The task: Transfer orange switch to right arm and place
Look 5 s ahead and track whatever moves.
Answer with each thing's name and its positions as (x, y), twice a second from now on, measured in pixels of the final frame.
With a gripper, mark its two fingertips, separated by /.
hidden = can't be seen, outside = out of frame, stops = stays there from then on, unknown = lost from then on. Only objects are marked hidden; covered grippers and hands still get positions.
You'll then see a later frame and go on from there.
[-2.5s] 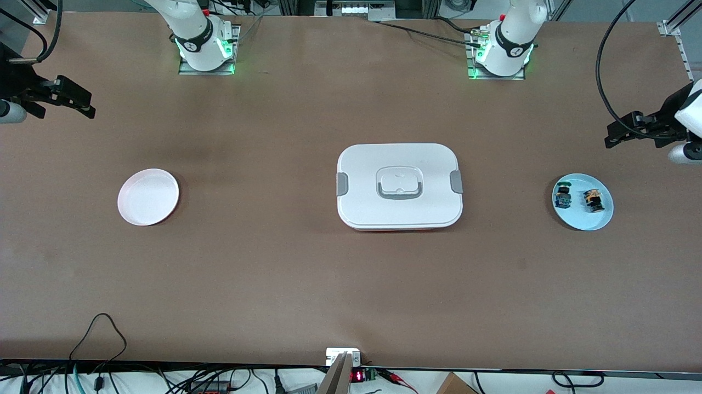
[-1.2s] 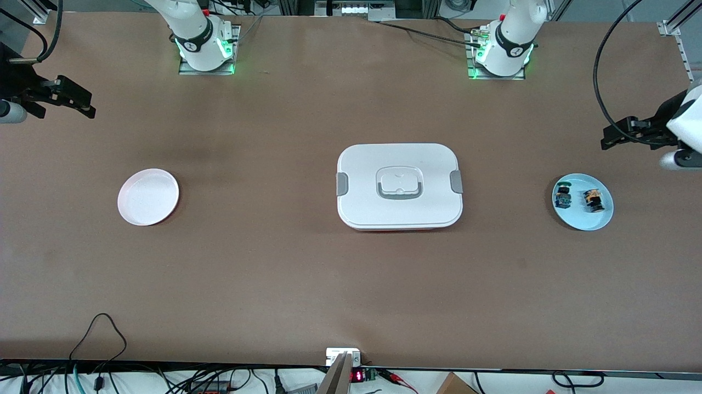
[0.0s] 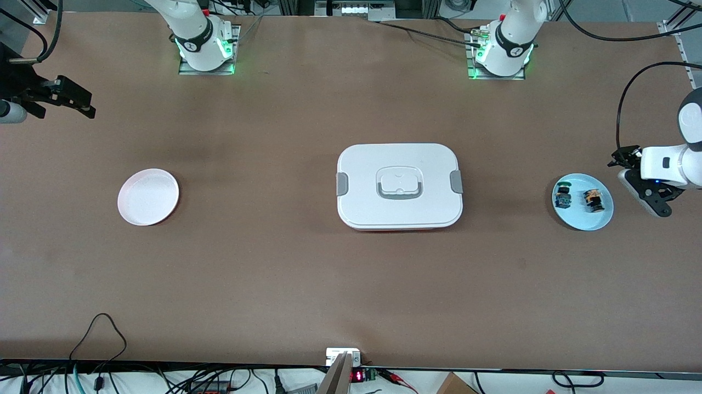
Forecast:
orange switch: (593, 200) (593, 200) (593, 200) (593, 200) (593, 200) (593, 200) (590, 201) (584, 199) (531, 173) (477, 144) (434, 131)
robot's left gripper: (611, 165)/(634, 192) (609, 173)/(623, 202) (600, 184)/(606, 212) (595, 188)/(602, 214) (593, 189)/(600, 216) (590, 193)/(596, 216) (587, 198)/(593, 217) (581, 193)/(583, 214) (530, 158)/(525, 184) (480, 128)/(469, 157) (431, 108)/(423, 139)
robot's right gripper: (46, 114)/(91, 115) (47, 115)/(93, 115) (56, 115)/(102, 114) (61, 115)/(107, 113) (75, 118)/(120, 114) (76, 119)/(121, 116) (87, 123)/(131, 118) (107, 123)/(148, 116) (161, 119)/(189, 103) (215, 120)/(226, 105) (237, 107)/(234, 99)

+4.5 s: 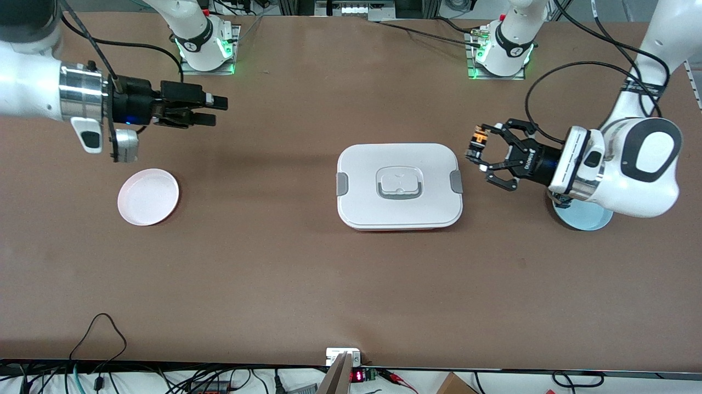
orange switch: (477, 144) (434, 131) (390, 117) (371, 106) (380, 100) (387, 94) stops
robot's left gripper: (480, 128)/(469, 157) (431, 108)/(423, 139) (376, 101)/(373, 135) (379, 83)/(379, 117) (379, 75)/(379, 109) (384, 79)/(384, 113) stops
robot's right gripper: (215, 120)/(227, 105) (237, 107)/(234, 99) (268, 96)/(269, 87) (304, 91)/(305, 83) (348, 81)/(352, 73) (359, 86)/(365, 74) (371, 87)/(379, 73) (374, 103)/(382, 89) (380, 105)/(389, 92) (386, 98)/(396, 84) (392, 95)/(400, 84)

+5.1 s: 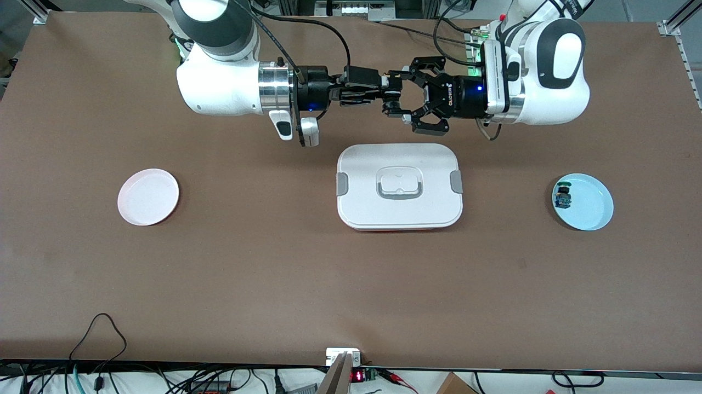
orange switch: (392, 93) (392, 93) (391, 92) (373, 92) (318, 101) (253, 117) (205, 137) (165, 160) (153, 177) (147, 187) (147, 188)
robot's left gripper: (387, 77)/(388, 111) (388, 77)/(388, 111) (404, 71)/(405, 118) (489, 89)/(492, 133) (596, 97)/(596, 137) (627, 120)/(628, 159) (620, 155)/(618, 196) (632, 136)/(641, 180) (607, 132)/(643, 169) (595, 141)/(642, 162) (587, 144)/(634, 152)
robot's right gripper: (395, 92)/(401, 83) (396, 91)/(401, 84) (397, 91)/(401, 83) (389, 85)/(393, 77) (321, 102)/(323, 92) (259, 114)/(261, 105) (191, 139)/(198, 127) (151, 168)/(158, 155) (140, 188)/(146, 175) (137, 197)/(140, 184) (141, 196)/(144, 184)

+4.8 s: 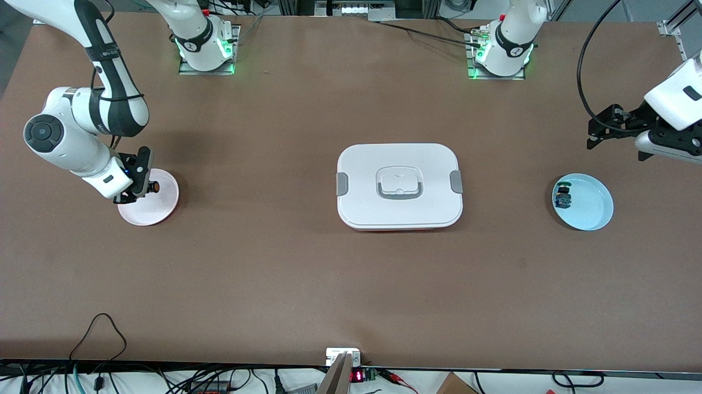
robot's left gripper: (590, 145)/(637, 156) (593, 136)/(638, 142) (592, 132)/(637, 138) (594, 131)/(638, 137) (593, 131)/(638, 137) (593, 133)/(638, 139) (593, 133)/(638, 139) (595, 134)/(640, 140) (595, 135)/(641, 141) (599, 135)/(645, 140) (604, 135)/(650, 140)
robot's right gripper: (140, 196)/(143, 183) (139, 197)/(141, 185) (141, 198)/(144, 187) (143, 198)/(146, 186) (138, 205)/(143, 179) (115, 208)/(127, 181) (105, 200)/(127, 174) (119, 198)/(146, 175) (139, 177)/(168, 164) (110, 159)/(146, 153) (76, 162)/(117, 159)

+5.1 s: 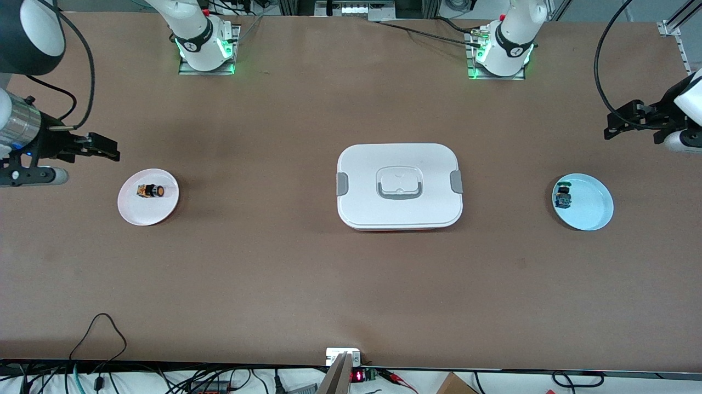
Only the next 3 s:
robot's right gripper: (75, 158)/(116, 157) (55, 152)/(98, 153) (68, 161)/(109, 162) (65, 142)/(105, 143) (55, 133)/(97, 135) (62, 131)/(104, 131) (52, 131)/(96, 131)

